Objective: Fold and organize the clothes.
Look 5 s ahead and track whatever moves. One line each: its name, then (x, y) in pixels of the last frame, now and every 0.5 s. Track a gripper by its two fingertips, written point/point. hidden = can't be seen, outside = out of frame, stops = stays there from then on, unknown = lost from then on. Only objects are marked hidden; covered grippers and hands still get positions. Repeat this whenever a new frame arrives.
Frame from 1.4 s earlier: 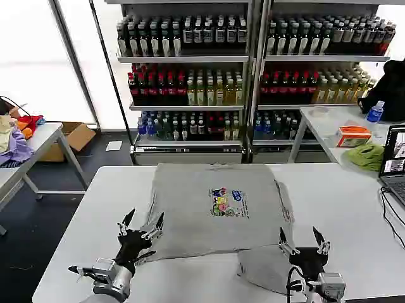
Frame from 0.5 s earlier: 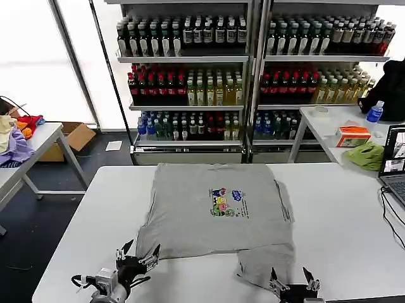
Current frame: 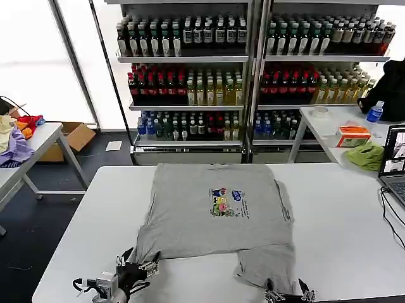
gray printed polo shirt: (219, 215) (219, 212) (219, 210) (220, 205) (219, 194) stops
robot's left gripper: (145, 249)/(154, 251) (152, 254)/(152, 254) (155, 245)/(155, 245) (158, 211)/(158, 211) (162, 193)/(162, 193) (152, 189)/(171, 189) (149, 194)/(169, 194) (146, 202)/(166, 203) (144, 209)/(164, 210) (153, 212)/(153, 212) (152, 214)/(152, 214)
robot's right gripper: (279, 279)/(283, 279) (284, 275)/(284, 275) (290, 254)/(290, 254) (291, 211)/(291, 211) (280, 187)/(287, 187) (264, 173)/(286, 176) (267, 172)/(288, 176) (276, 199)/(298, 202) (276, 210)/(298, 212) (287, 218)/(287, 218) (286, 222)/(286, 222)

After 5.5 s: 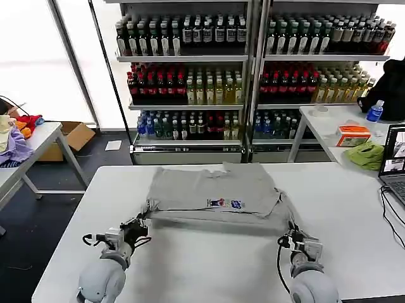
gray printed polo shirt: (218, 196) (221, 220) (224, 240) (224, 249) stops
robot's left gripper: (146, 211)/(146, 211) (142, 248)/(142, 248) (130, 278)/(155, 283) (130, 273)/(156, 278) (127, 228)/(152, 232) (136, 208)/(157, 213) (139, 203)/(158, 207) (138, 206)/(157, 210) (151, 211)/(151, 211) (157, 214)/(157, 214) (155, 207)/(155, 207)
robot's right gripper: (295, 220)/(295, 220) (309, 243)/(309, 243) (301, 268)/(330, 270) (305, 269)/(334, 271) (303, 226)/(332, 229) (283, 187)/(306, 189) (264, 176)/(284, 176) (251, 180)/(269, 179) (255, 187)/(255, 187) (253, 190)/(253, 190) (257, 180)/(257, 180)

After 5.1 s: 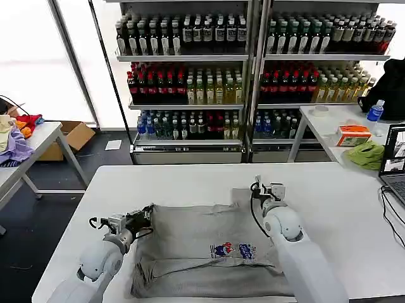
gray printed polo shirt: (223, 248) (222, 247) (221, 259) (222, 264) (222, 265) (222, 265) (222, 265) (222, 265) (222, 265) (220, 264) (194, 258)
robot's left gripper: (154, 204)/(154, 204) (153, 207)/(153, 207) (155, 228)/(155, 228) (155, 237)/(155, 237) (148, 236)/(169, 245) (142, 230)/(164, 237) (140, 239)/(162, 240) (137, 248)/(160, 248) (150, 254)/(150, 254) (151, 257)/(151, 257) (120, 238)/(120, 238)
robot's right gripper: (259, 176)/(259, 176) (265, 187)/(265, 187) (288, 221)/(288, 221) (294, 238)/(294, 238) (284, 245)/(309, 247) (300, 230)/(328, 233) (300, 222)/(328, 224) (297, 219)/(325, 222) (296, 219)/(324, 221) (297, 219)/(324, 221) (294, 218)/(321, 219)

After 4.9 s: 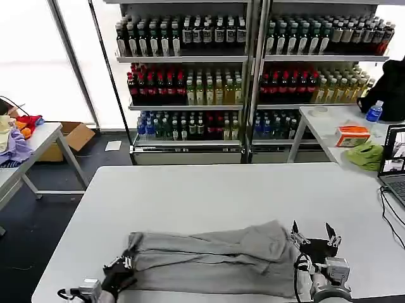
gray printed polo shirt: (209, 261) (130, 246) (139, 245) (147, 246) (152, 247) stops
robot's left gripper: (133, 244)/(133, 244) (55, 213)/(55, 213) (79, 213)/(79, 213) (150, 225)/(150, 225) (176, 228)/(176, 228) (186, 231)/(187, 231) (182, 232)/(203, 237) (171, 206)/(189, 205) (131, 210)/(150, 208) (123, 219)/(142, 217) (131, 230)/(131, 230)
robot's right gripper: (295, 218)/(322, 219) (291, 215)/(318, 216) (297, 217)/(325, 219) (300, 223)/(328, 226) (300, 227)/(328, 230) (300, 226)/(327, 229) (298, 226)/(325, 229) (294, 224)/(321, 227) (291, 220)/(318, 223) stops

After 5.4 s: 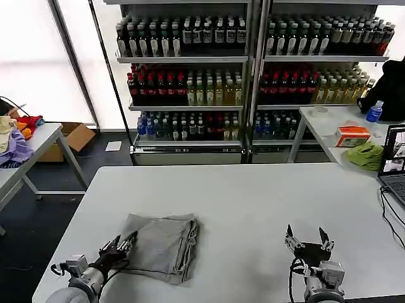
gray printed polo shirt: (155, 247) (131, 240) (94, 227) (109, 221) (149, 221) (167, 223) (174, 224) (181, 226) (182, 226) (182, 226) (196, 224)
robot's left gripper: (133, 236)/(133, 236) (119, 232)/(119, 232) (50, 203)/(50, 203) (103, 202)/(103, 202) (180, 210)/(180, 210) (195, 203)/(214, 204) (182, 198)/(202, 197) (143, 198)/(164, 195) (129, 202)/(150, 200) (126, 205)/(148, 202) (127, 209)/(148, 206)
robot's right gripper: (290, 222)/(317, 224) (289, 219)/(315, 221) (288, 218)/(315, 221) (293, 221)/(319, 224) (298, 225)/(326, 229) (293, 224)/(320, 228) (267, 224)/(291, 226) (227, 215)/(248, 215) (211, 219)/(229, 219) (217, 224)/(217, 224) (217, 226)/(217, 226)

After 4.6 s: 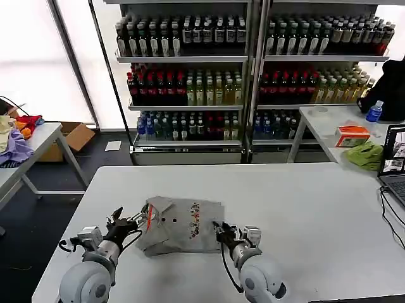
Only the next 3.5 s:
gray printed polo shirt: (182, 226) (200, 224) (217, 222) (231, 220) stops
robot's left gripper: (126, 206)/(148, 203) (127, 210)/(148, 207) (130, 209)/(151, 206) (130, 210)/(152, 207) (134, 210)/(156, 207) (135, 209)/(158, 207) (133, 202)/(157, 201) (133, 197)/(157, 197)
robot's right gripper: (217, 225)/(217, 225) (218, 226)/(218, 226) (244, 221)/(244, 221) (258, 212)/(278, 212) (287, 192)/(312, 190) (312, 197)/(340, 198) (323, 197)/(354, 199) (326, 199)/(357, 201)

